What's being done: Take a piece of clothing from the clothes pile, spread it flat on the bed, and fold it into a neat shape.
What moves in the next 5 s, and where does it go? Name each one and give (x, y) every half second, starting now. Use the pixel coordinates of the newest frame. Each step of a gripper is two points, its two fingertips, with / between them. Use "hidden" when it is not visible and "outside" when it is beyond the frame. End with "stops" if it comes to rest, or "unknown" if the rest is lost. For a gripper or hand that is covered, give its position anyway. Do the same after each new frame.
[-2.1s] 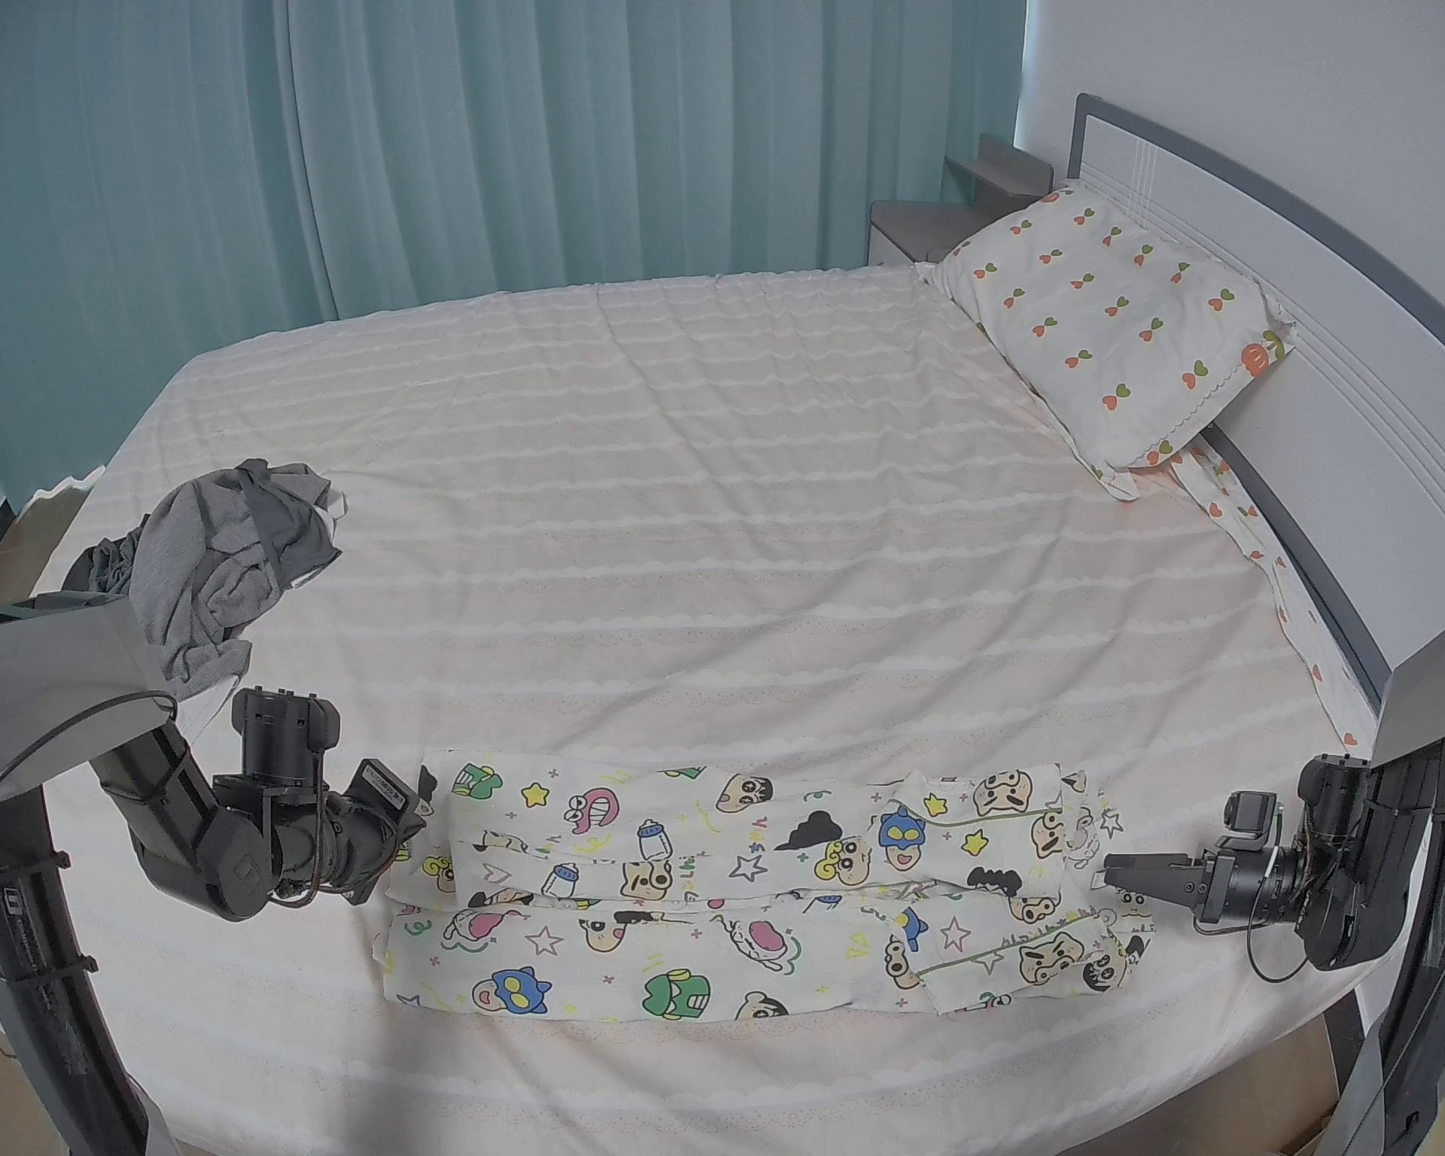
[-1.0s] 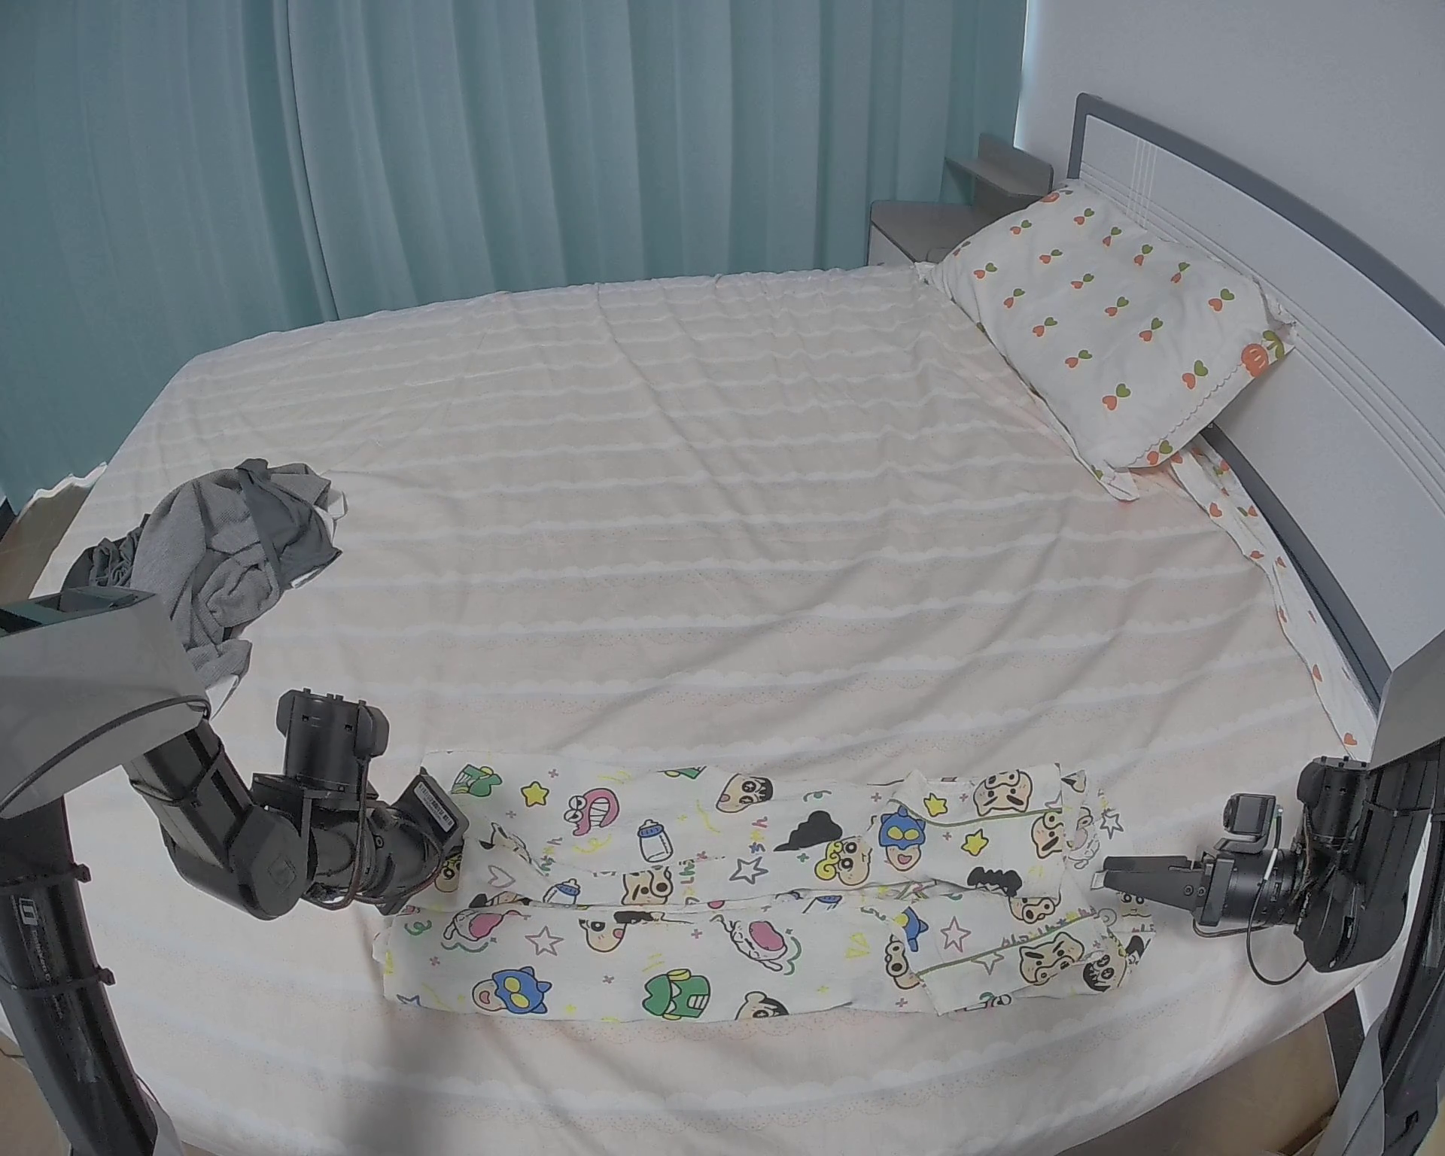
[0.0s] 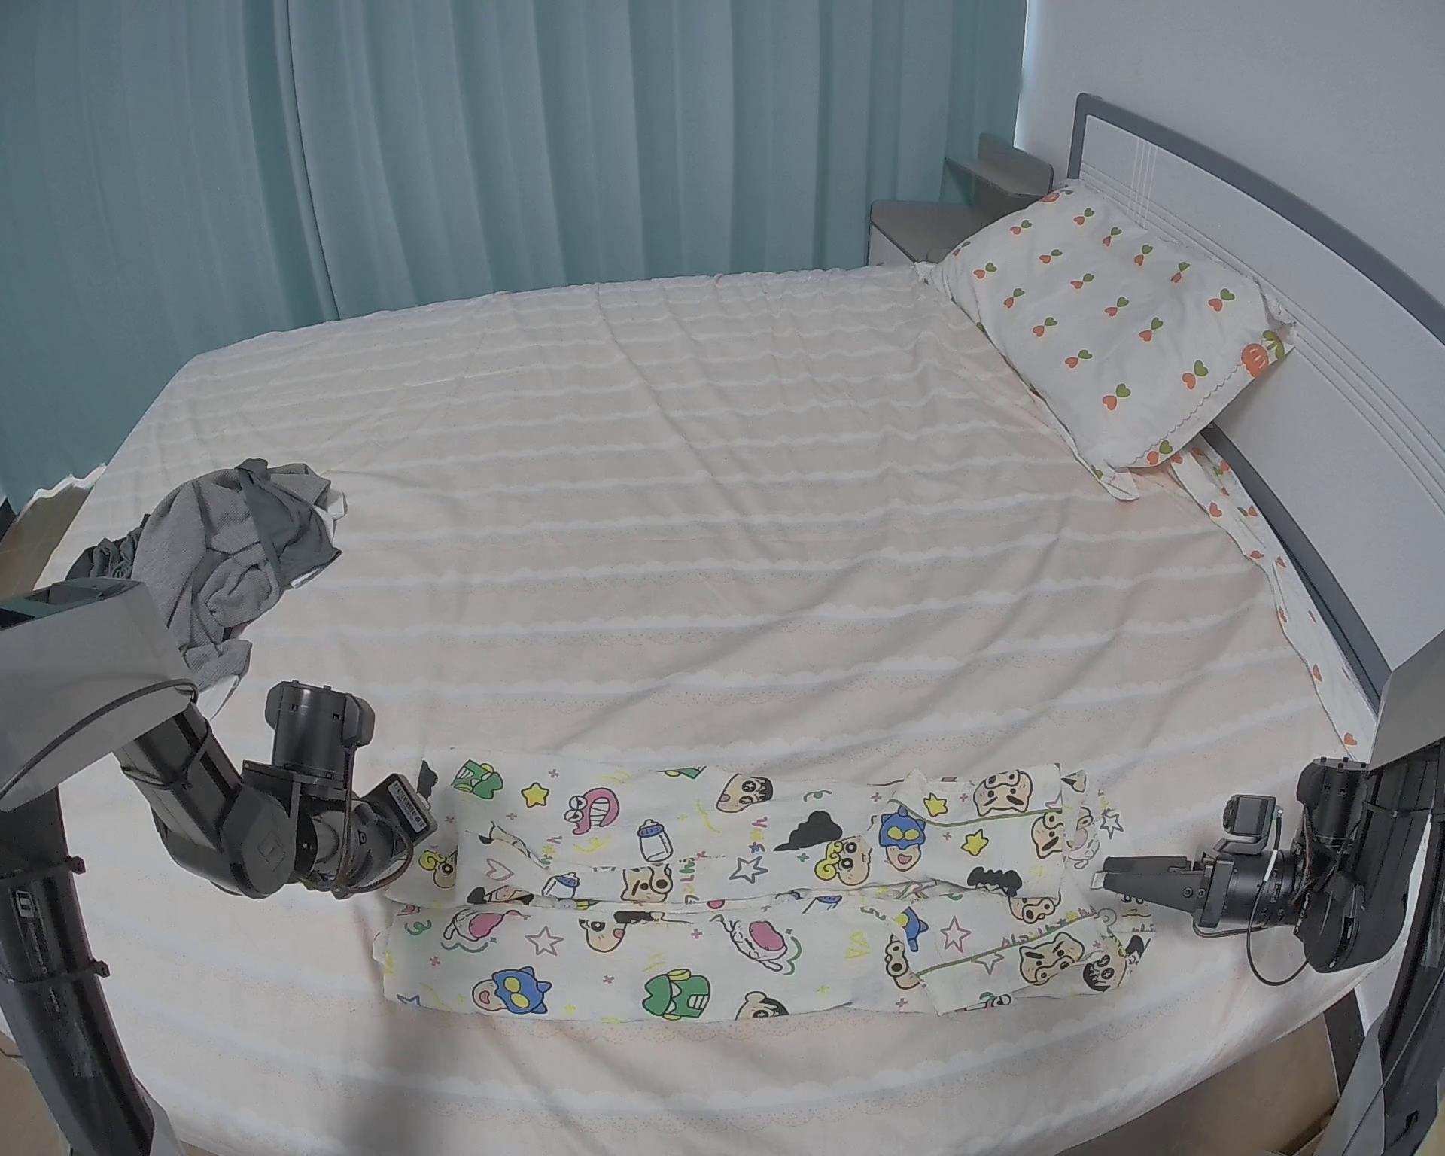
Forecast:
robot's left gripper: (414, 838)/(417, 836) (448, 837)/(452, 835) (452, 865)/(456, 863) (415, 853)/(418, 851) (412, 843)/(414, 840) (399, 843)/(400, 840) (408, 918)/(410, 915) stops
robot's right gripper: (1107, 879)/(1108, 865) (1107, 879)/(1108, 866) (1107, 880)/(1108, 866) (1107, 880)/(1108, 866) (1088, 831)/(1108, 828) (1007, 763)/(1049, 770) (1035, 726)/(1077, 734) (1043, 759)/(1087, 763) (1001, 777)/(1046, 778) stops

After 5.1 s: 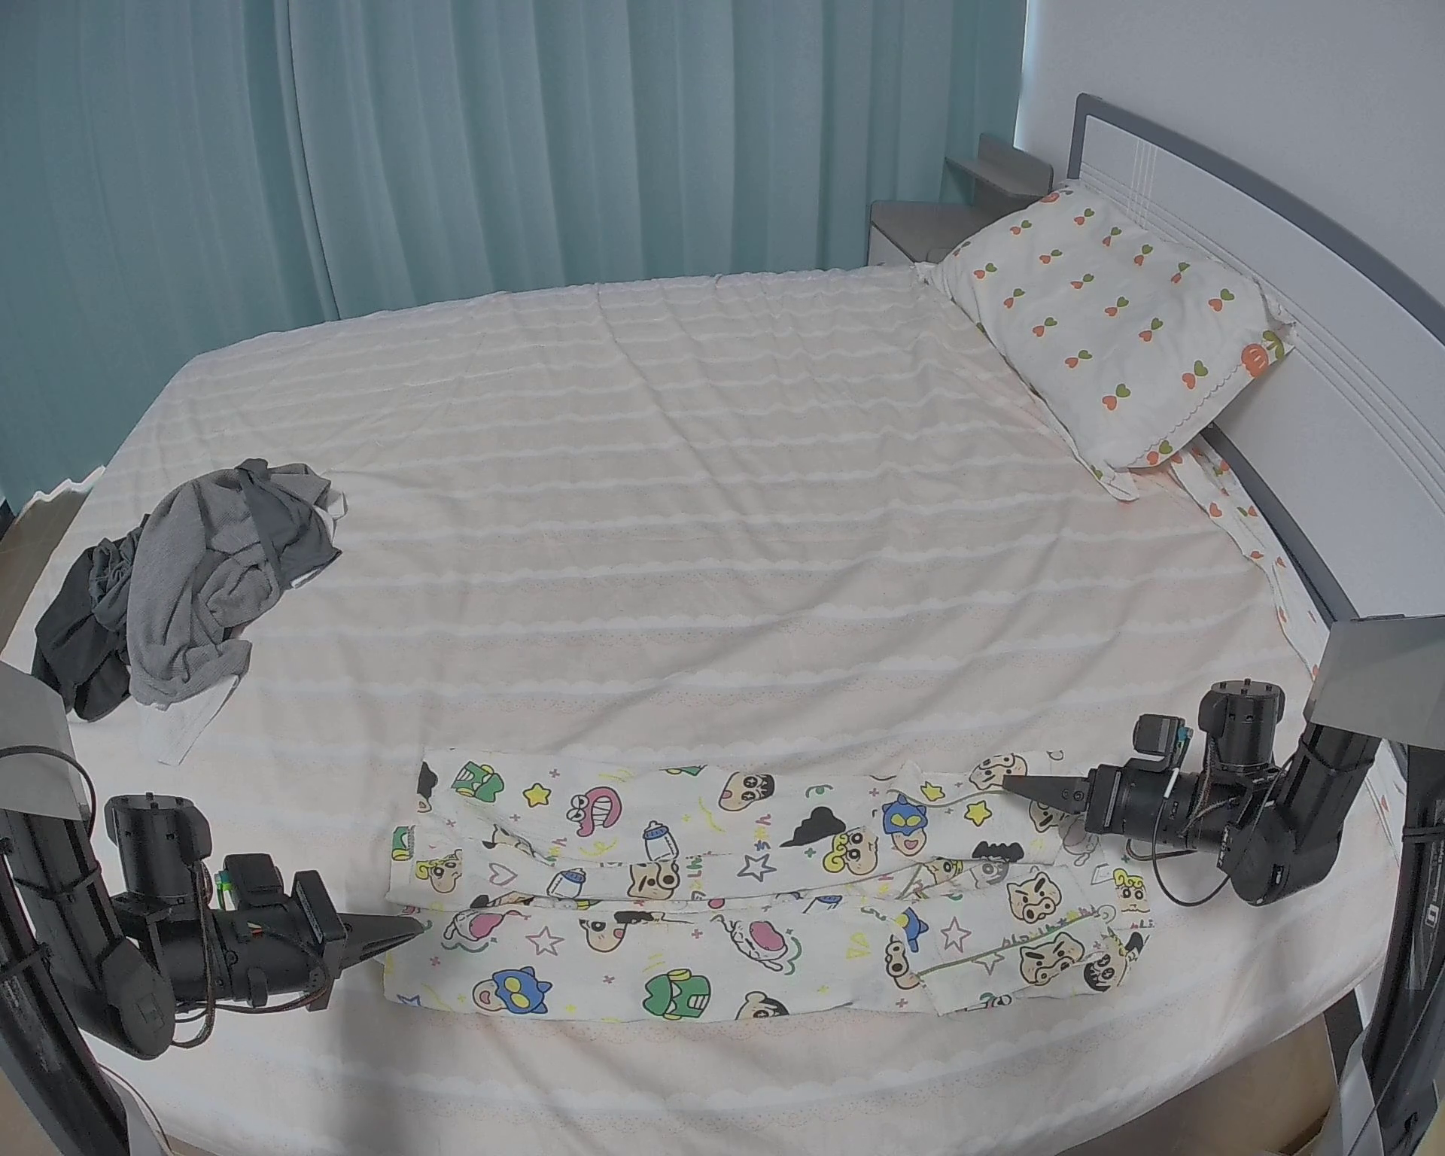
robot's left gripper: (415, 927)/(416, 924) (416, 927)/(417, 925) (418, 940)/(419, 937) (412, 875)/(414, 872) (401, 899)/(470, 849) (373, 849)/(458, 834) (438, 806)/(528, 781) (504, 837)/(599, 806) (434, 896)/(528, 875) (369, 866)/(462, 855) (385, 857)/(478, 847)
robot's right gripper: (1007, 782)/(1047, 786) (1036, 769)/(1038, 769) (1021, 806)/(1041, 805) (1050, 804)/(1092, 803) (1066, 828)/(1106, 831) (1065, 841)/(1104, 841) (1061, 853)/(1101, 850) (1060, 859)/(1100, 854) (1059, 863)/(1099, 858) stops

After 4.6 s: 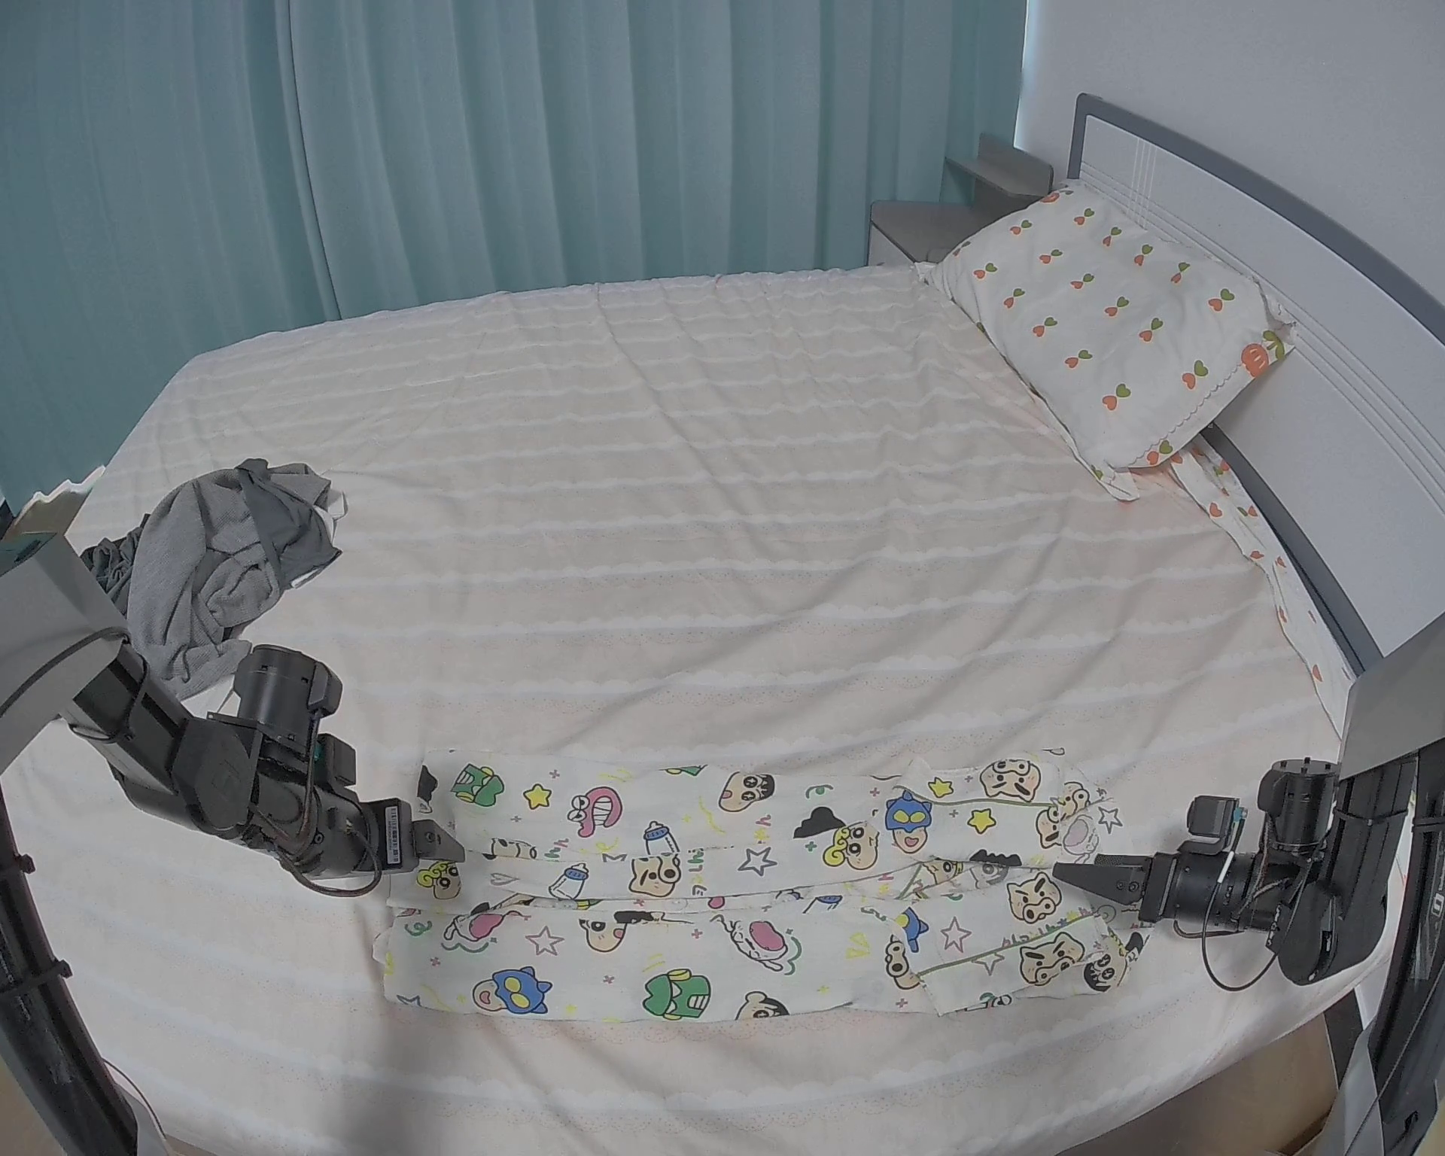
white cartoon-print shirt: (763, 887) (763, 887) (763, 887) (759, 890) (741, 893) (714, 894) (704, 894) (713, 894) stops
robot's left gripper: (365, 864)/(457, 855) (407, 864)/(498, 852) (424, 886)/(517, 877) (458, 898)/(464, 898) (436, 891)/(442, 890) (380, 889)/(385, 888) (370, 887)/(375, 886) (364, 892)/(400, 888) (361, 925)/(447, 912) (363, 949)/(450, 937) (354, 957)/(443, 946)

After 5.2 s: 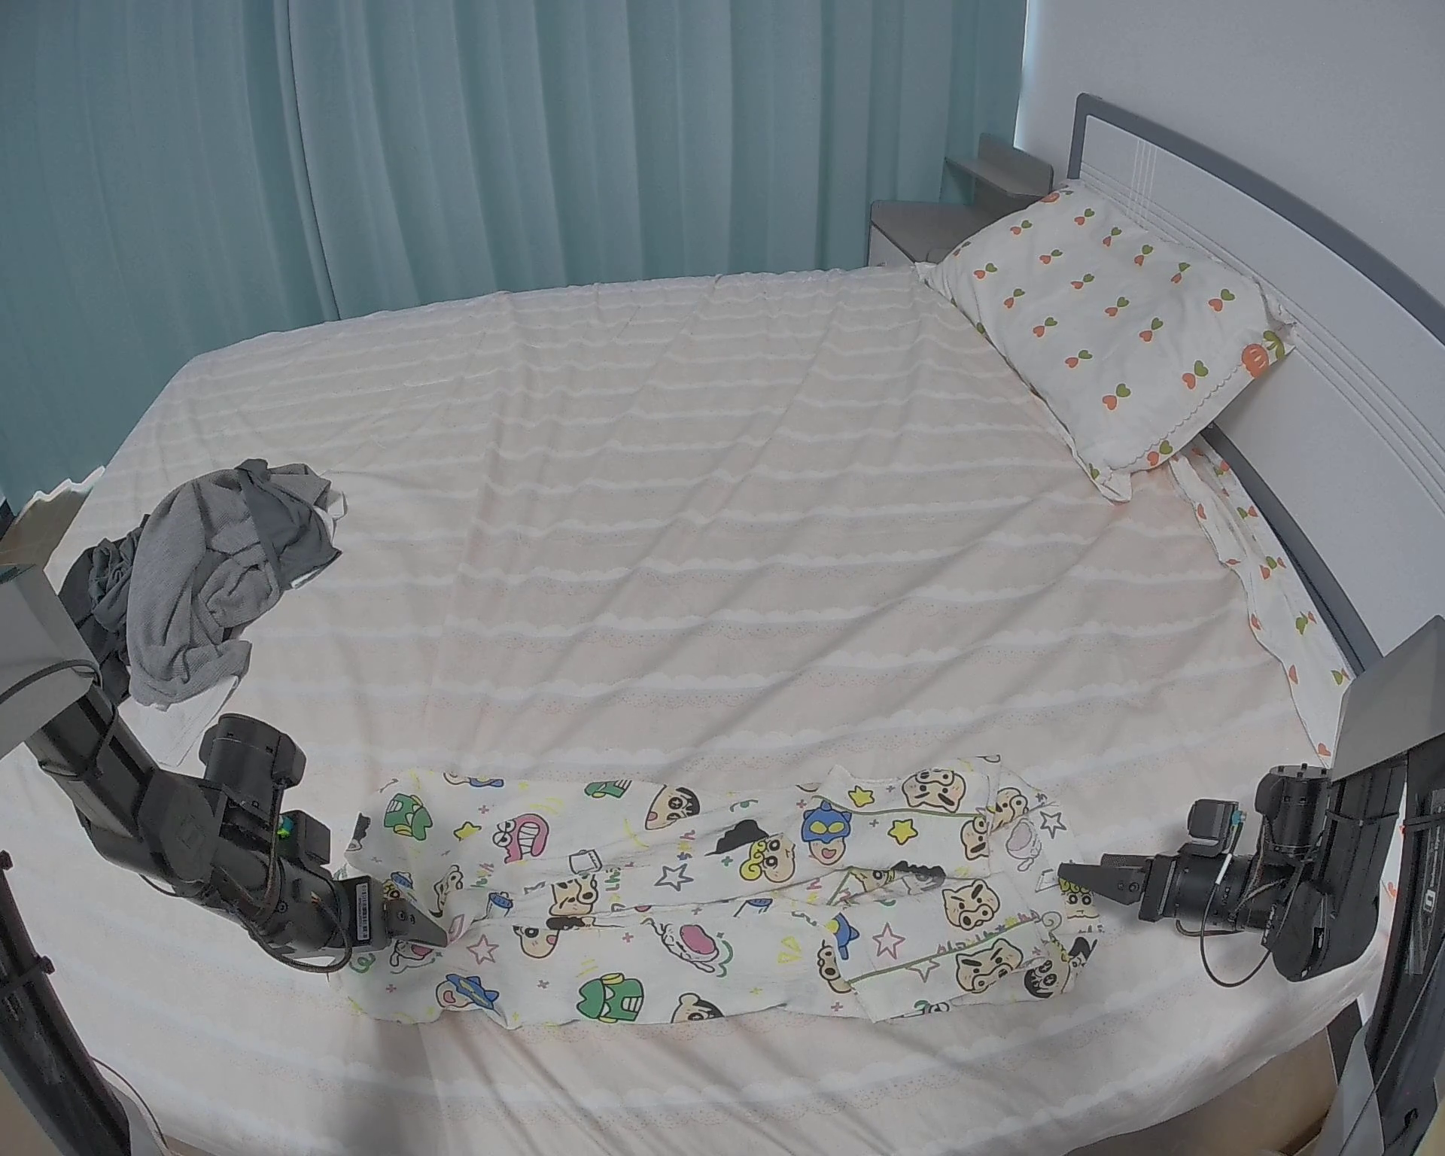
white cartoon-print shirt: (718, 894) (718, 894) (708, 896) (698, 899) (635, 902) (573, 905) (447, 899) (465, 901) (522, 905) (548, 907) (564, 909)
robot's left gripper: (352, 950)/(441, 939) (369, 933)/(451, 911) (405, 935)/(410, 934) (354, 905)/(359, 904) (294, 889)/(298, 888) (208, 861)/(212, 859) (104, 812)/(107, 809) (177, 811)/(180, 808) (379, 822)/(385, 821) (625, 873)/(633, 871) (599, 897)/(720, 874)

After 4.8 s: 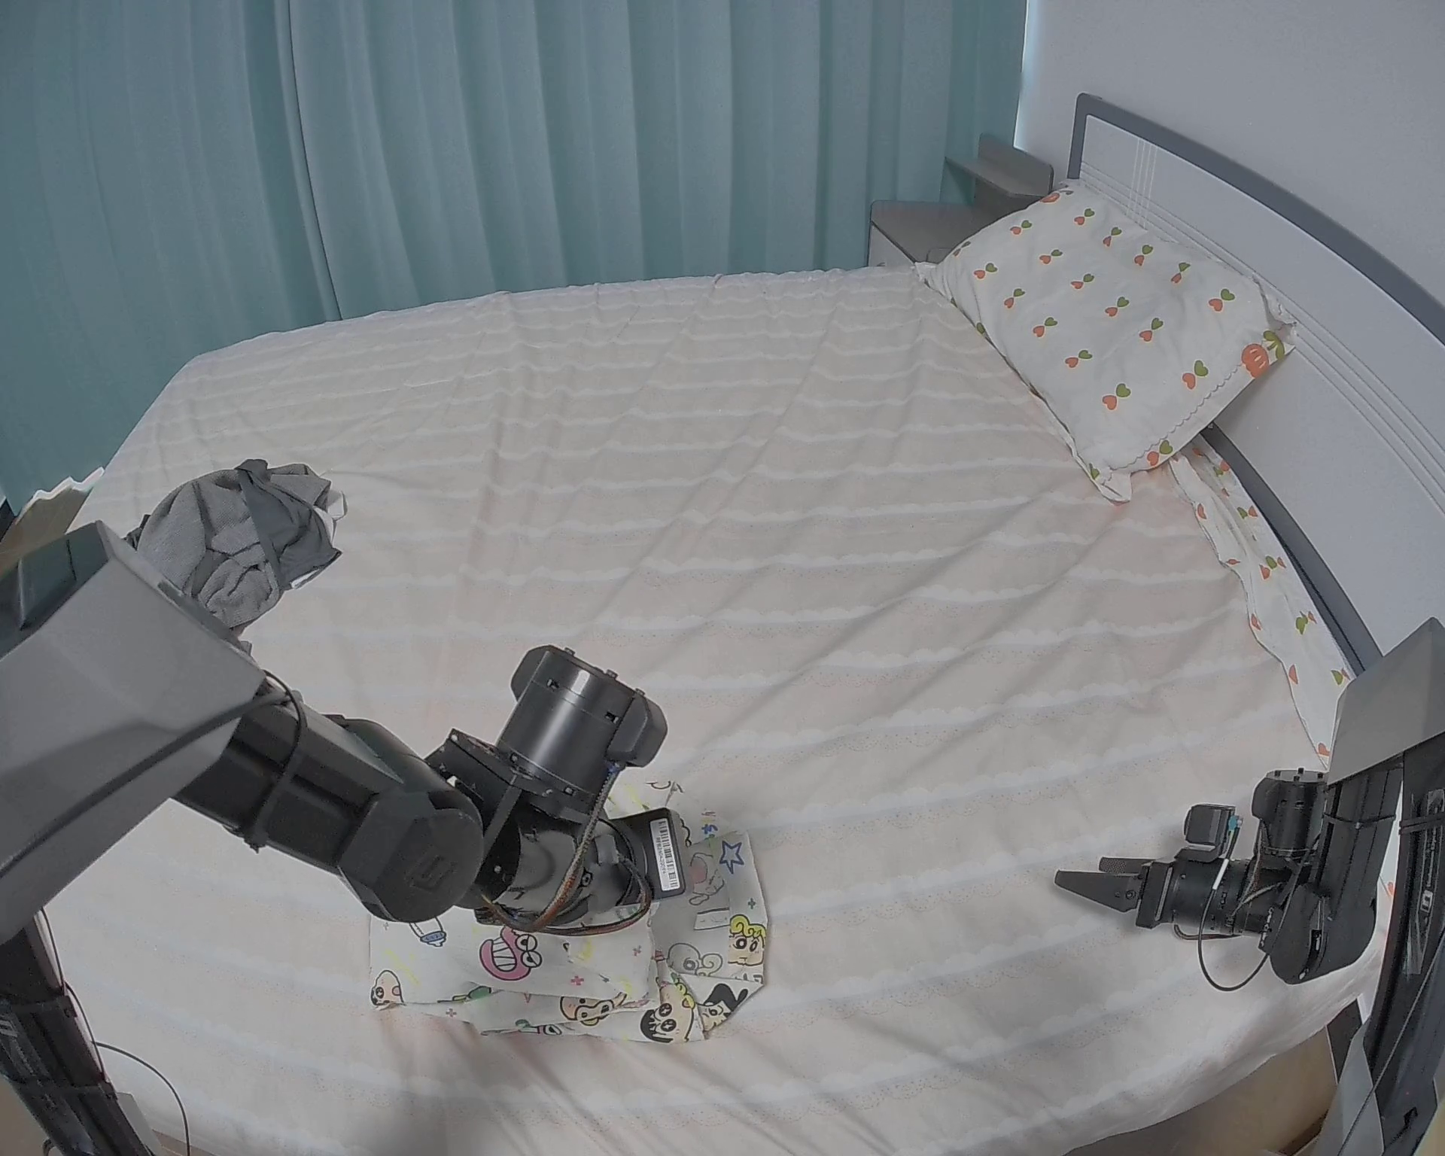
white cartoon-print shirt: (564, 908) (564, 910) (564, 910) (564, 910) (569, 865) (592, 860) (680, 869) (734, 877) stops
robot's left gripper: (633, 883)/(676, 875) (591, 880)/(718, 853) (481, 841)/(591, 785) (391, 901)/(442, 839) (379, 899)/(422, 820) (376, 897)/(419, 818) (372, 893)/(414, 812) (372, 897)/(415, 816) (377, 905)/(422, 826) (381, 912)/(427, 833) (384, 917)/(431, 838)
robot's right gripper: (1060, 876)/(1103, 867) (1060, 877)/(1102, 867) (1054, 887)/(1097, 873) (1050, 890)/(1094, 876) (1050, 892)/(1094, 877) (1056, 879)/(1100, 863) (1047, 786)/(1088, 792) (811, 751)/(888, 752) (732, 813)/(824, 842) (626, 851)/(729, 875) (668, 820)/(765, 846)

